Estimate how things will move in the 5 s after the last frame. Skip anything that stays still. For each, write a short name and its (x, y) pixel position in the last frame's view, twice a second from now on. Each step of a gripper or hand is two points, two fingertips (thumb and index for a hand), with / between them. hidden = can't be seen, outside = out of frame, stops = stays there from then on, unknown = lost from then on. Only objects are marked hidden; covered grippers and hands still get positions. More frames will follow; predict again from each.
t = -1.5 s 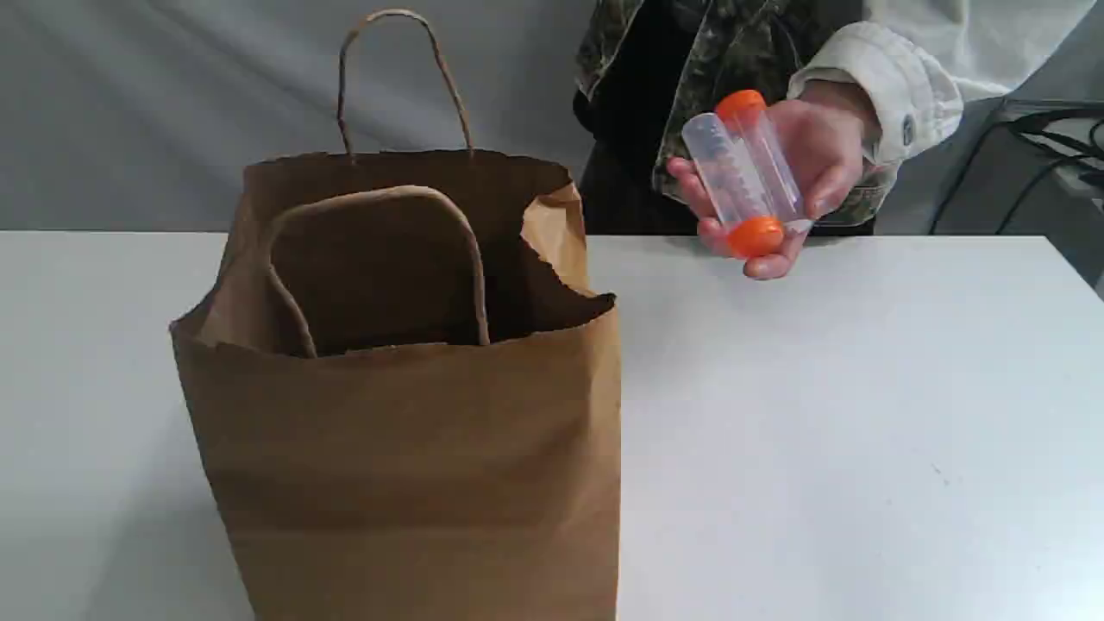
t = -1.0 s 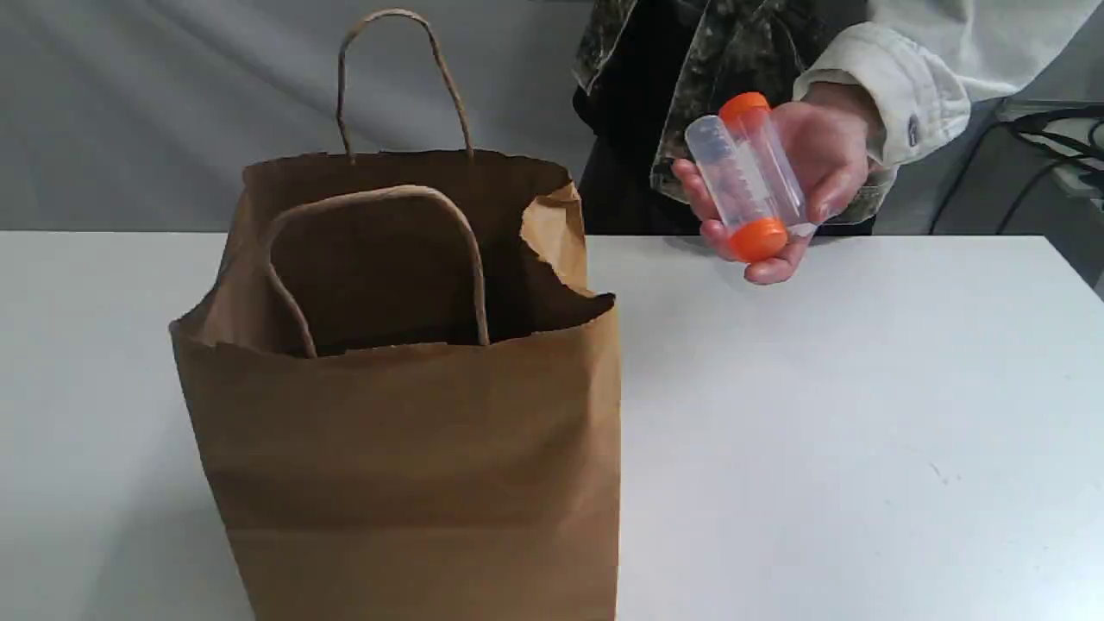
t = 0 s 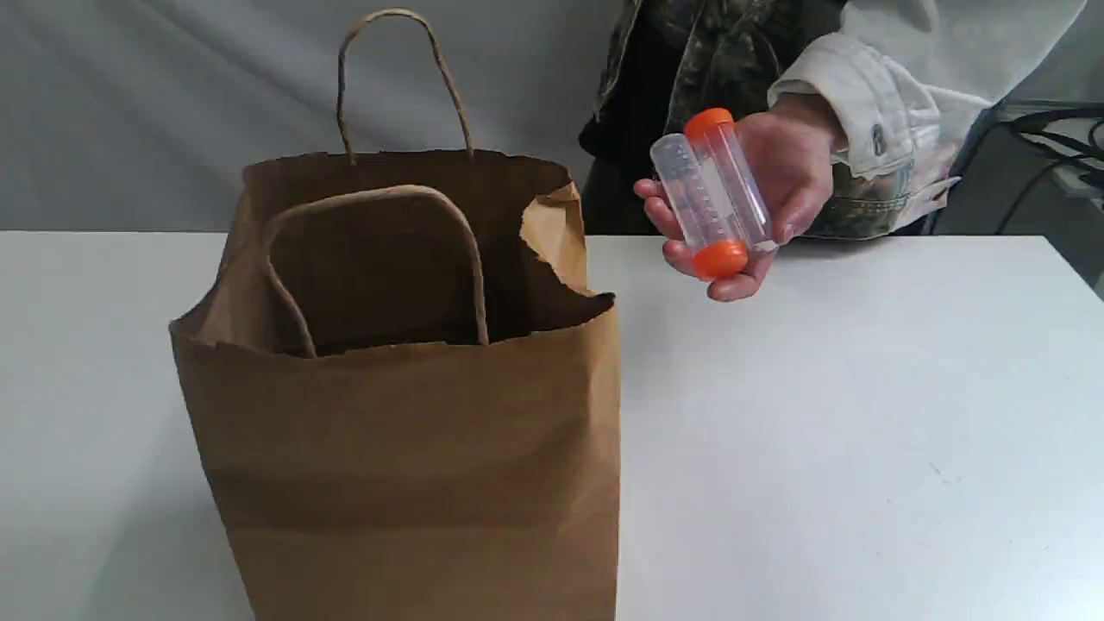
brown paper bag: (407, 407) (407, 407) (407, 407) (407, 407) (411, 414) (418, 426) (423, 431) (424, 431) (424, 431) (425, 431) (433, 426)
clear tube with orange cap: (699, 205) (709, 198) (719, 191) (729, 191) (736, 195) stops
clear tube with orange cap: (731, 179) (742, 174) (753, 168) (764, 168) (771, 172) stops
left gripper: outside outside outside outside outside outside outside outside (193, 304)/(113, 204) (407, 321)/(343, 227) (475, 224)/(433, 186)
right gripper: outside outside (635, 79)/(693, 104) (561, 129)/(624, 150) (520, 181)/(574, 199) (512, 228)/(549, 244) (510, 247)/(536, 262) (511, 247)/(535, 262) (511, 247)/(535, 262) (511, 247)/(535, 262) (523, 256)/(544, 270)
hand on the right: (780, 236)/(712, 291) (792, 231)/(723, 284) (805, 225)/(734, 277) (814, 223)/(746, 276) (821, 226)/(753, 279) stops

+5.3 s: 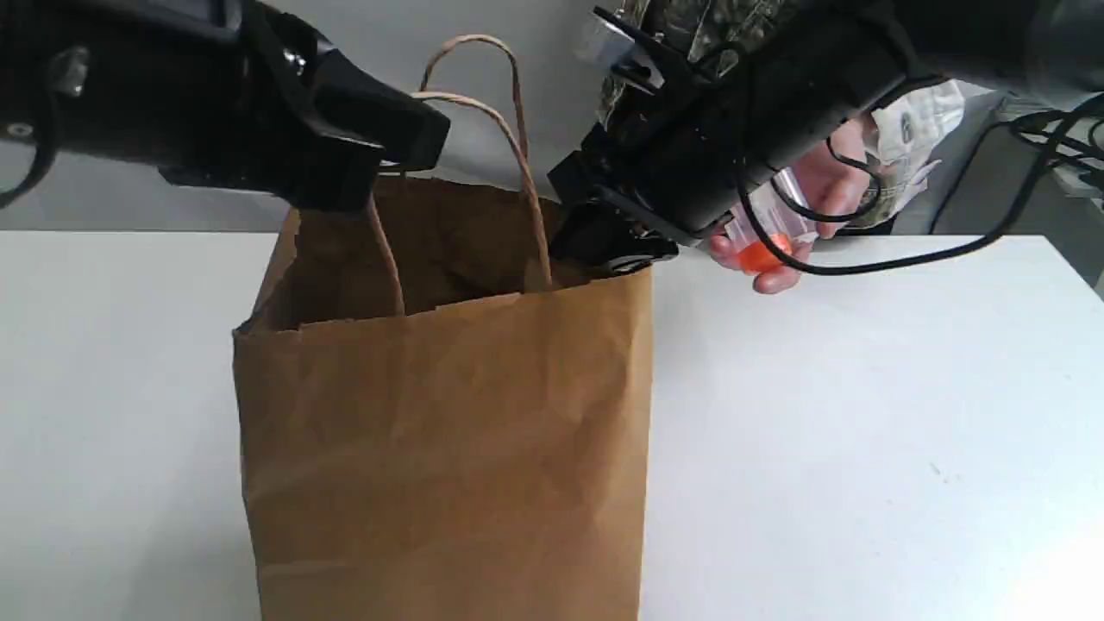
brown paper bag: (443, 419) (418, 421) (393, 423) (385, 422) (384, 416) (469, 336) (452, 335) (445, 349) (441, 359) stops
clear tube with orange cap: (742, 204) hidden hidden (462, 152) hidden hidden hidden hidden hidden hidden hidden
clear tube with orange cap: (776, 179) hidden hidden (490, 197) hidden hidden hidden hidden hidden hidden hidden
left gripper: (445, 135)/(431, 121) (468, 90)/(456, 76) (491, 45)/(480, 32) (502, 26)/(492, 12) (504, 22)/(493, 8) (490, 52)/(481, 35) (428, 55)/(417, 38) (439, 55)/(428, 38) (424, 45)/(412, 31) (337, 8)/(320, 5) outside
right gripper: (542, 269)/(559, 283) (557, 298)/(573, 310) (573, 327)/(586, 338) (583, 337)/(595, 347) (579, 327)/(591, 337) (567, 219)/(580, 230) (531, 155)/(545, 166) (521, 169)/(537, 180) (513, 164)/(535, 177) (511, 108)/(549, 127) outside
hand on the right: (825, 233)/(757, 285) (822, 225)/(771, 259) (819, 217)/(785, 234) (580, 197)/(556, 216) outside (731, 155)/(738, 169) (699, 148)/(697, 162) (654, 194)/(661, 212) (623, 228)/(637, 249) (631, 231)/(644, 251) (630, 236)/(641, 256)

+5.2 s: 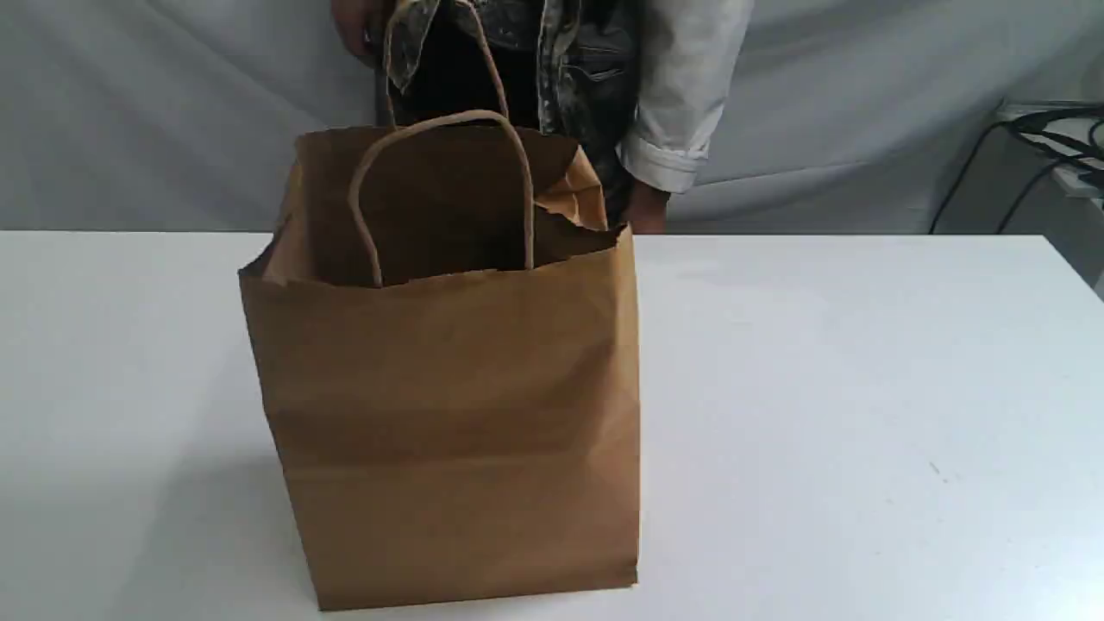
hand on the right: (628, 238)/(638, 259) (628, 238)/(640, 259) (618, 241)/(629, 262) (620, 242)/(631, 263) (624, 233)/(630, 253) (615, 214)/(615, 235) (607, 189)/(613, 210) (634, 171)/(636, 190) (650, 161)/(651, 179) (647, 156)/(651, 174) (664, 147)/(668, 165)
hand on the left: (374, 41)/(374, 64) (380, 49)/(380, 71) (379, 53)/(380, 76) (379, 58)/(381, 80) (382, 64)/(384, 87) (381, 76)/(383, 98) (376, 97)/(376, 118) (370, 109)/(363, 131) (368, 112)/(359, 135) (373, 113)/(364, 136) (386, 110)/(377, 134)

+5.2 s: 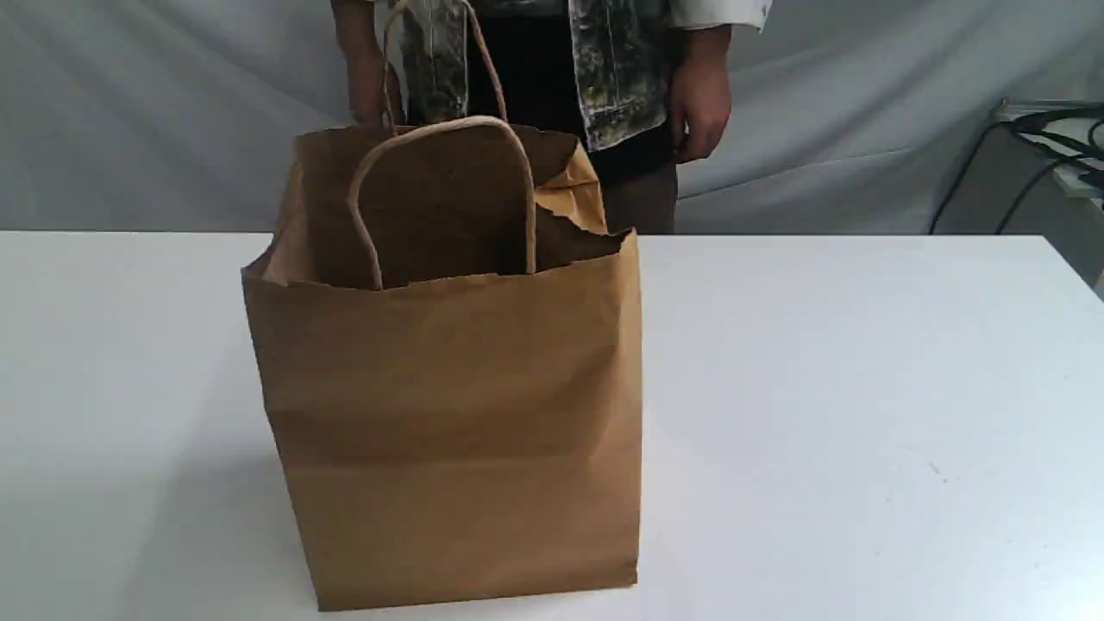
hand on the right: (676, 143)/(678, 160) (709, 167)/(709, 186) (780, 190)/(773, 207) (708, 182)/(704, 201) (635, 174)/(635, 194) (627, 138)/(638, 162) (532, 125)/(543, 148) (524, 118)/(535, 140) (520, 130)/(531, 152) (467, 150)/(480, 173) (422, 158)/(435, 182)
hand on the left: (393, 107)/(385, 133) (447, 93)/(440, 121) (464, 91)/(459, 116) (418, 102)/(409, 126) (371, 113)/(360, 136) (295, 141)/(292, 165) (253, 167)/(260, 192) (243, 175)/(251, 200) (225, 157)/(233, 181) (210, 129)/(217, 152) outside

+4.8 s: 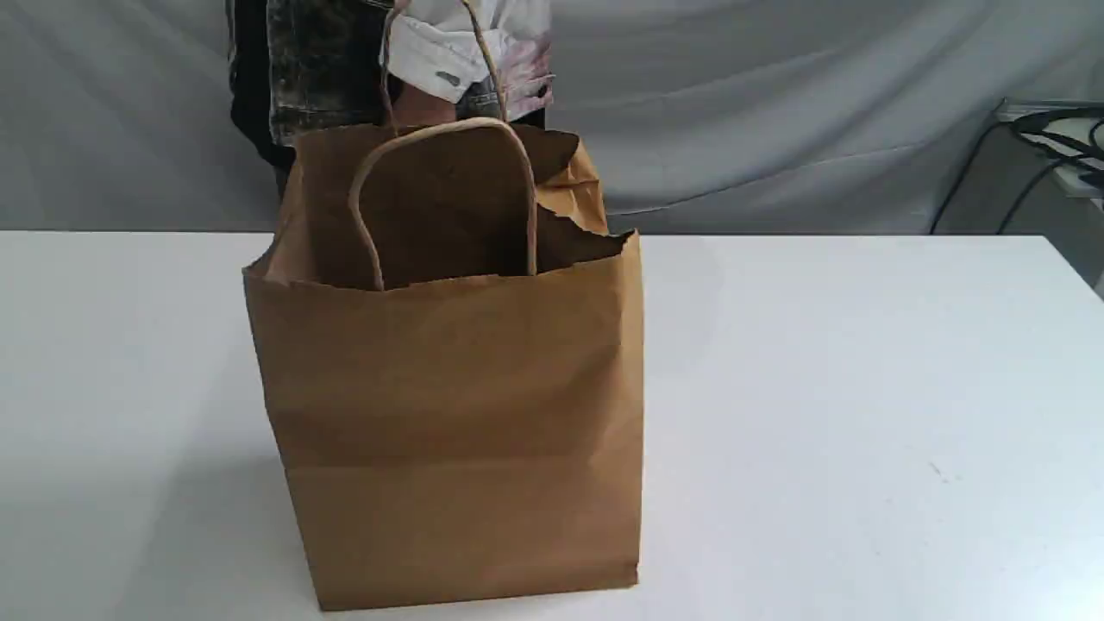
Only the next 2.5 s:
hand on the right: (400, 162)/(414, 186) (454, 152)/(466, 176) (576, 91)/(573, 112) (561, 117)/(573, 138) (541, 123)/(553, 143) (528, 124)/(541, 144)
hand on the left: outside outside (271, 176)/(274, 205) (267, 179)/(273, 207) (253, 173)/(259, 201) (239, 173)/(247, 198)

